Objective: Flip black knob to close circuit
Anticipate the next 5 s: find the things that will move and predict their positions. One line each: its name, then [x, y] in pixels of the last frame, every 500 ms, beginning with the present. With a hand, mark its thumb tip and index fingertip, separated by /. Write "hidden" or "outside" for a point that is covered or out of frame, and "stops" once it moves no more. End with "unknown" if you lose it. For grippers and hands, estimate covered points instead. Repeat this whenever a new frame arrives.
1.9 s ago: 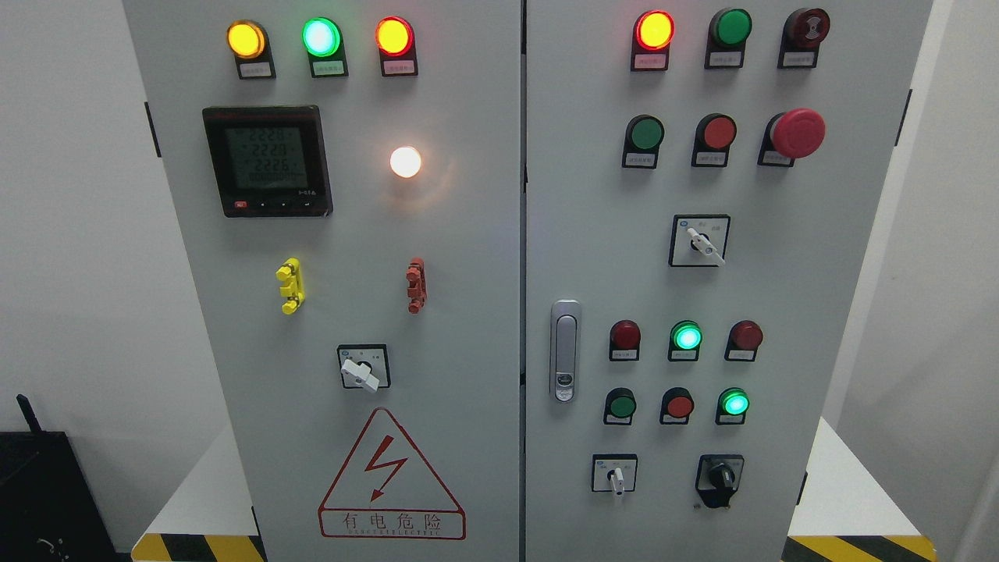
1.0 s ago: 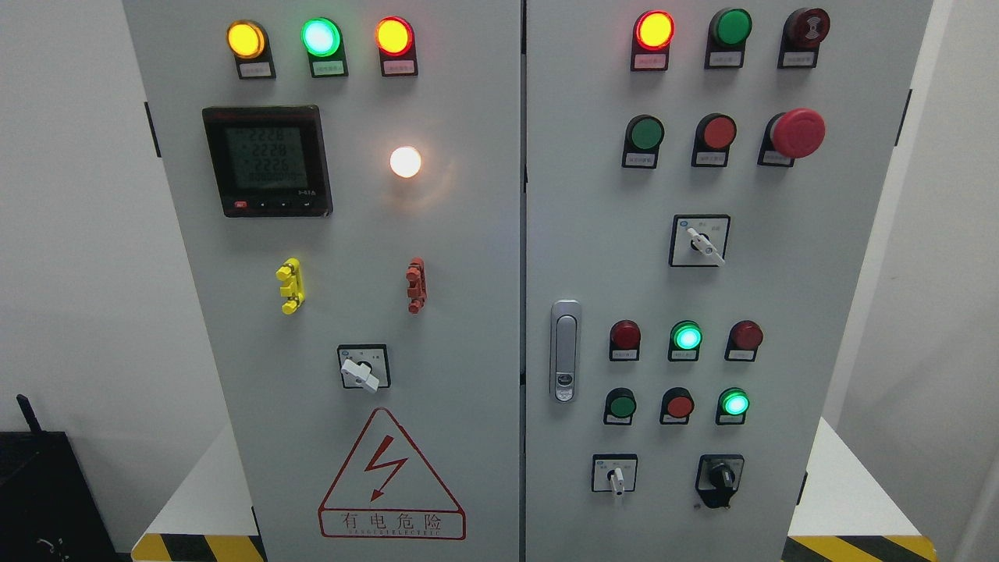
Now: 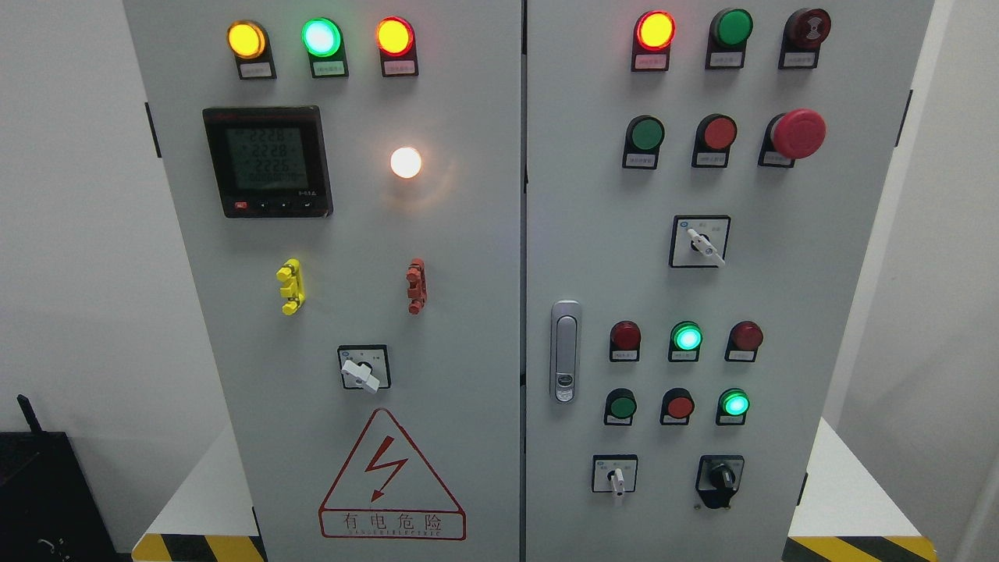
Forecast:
robot hand: outside outside outside outside [671, 545]/[733, 527] [685, 528]/[747, 512] [699, 523]/[760, 507] [706, 515]/[767, 503] [711, 508]/[770, 500] stops

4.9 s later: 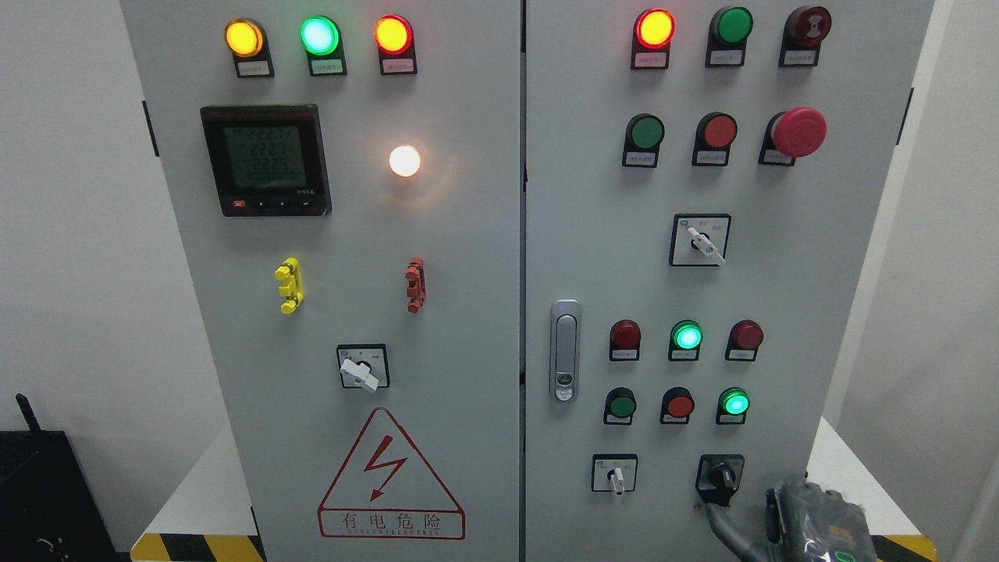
robot hand: [712, 501]/[771, 495] [709, 498]/[768, 491] [708, 496]/[768, 489] [710, 496]/[771, 492] [721, 497]/[781, 491] [730, 498]/[791, 490] [718, 500]/[777, 495] [702, 507]/[759, 505] [692, 534]/[745, 529] outside outside

